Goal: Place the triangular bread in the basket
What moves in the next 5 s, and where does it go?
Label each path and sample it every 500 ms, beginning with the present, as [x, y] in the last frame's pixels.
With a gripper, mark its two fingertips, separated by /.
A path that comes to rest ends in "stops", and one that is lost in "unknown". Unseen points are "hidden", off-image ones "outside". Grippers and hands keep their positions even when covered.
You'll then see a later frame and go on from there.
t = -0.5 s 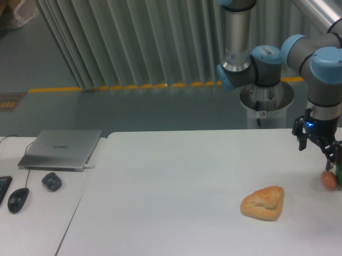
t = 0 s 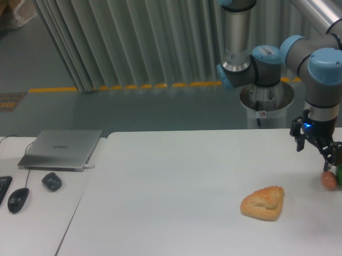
triangular bread: [263, 204] [263, 204] [263, 204] [263, 204] [263, 204] [263, 204] [264, 204] [290, 197] [319, 187] hidden hidden
gripper: [328, 168]/[302, 151] [321, 172]/[295, 154] [308, 179]/[281, 163] [282, 198]/[259, 183] [277, 202]/[255, 187] [276, 205]/[257, 190] [271, 201]/[265, 197] [292, 194]/[285, 191] [331, 185]/[323, 182] outside outside

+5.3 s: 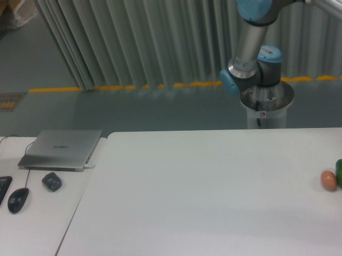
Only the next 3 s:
gripper: outside outside outside outside outside outside/[332, 148] [310, 158]/[294, 137]

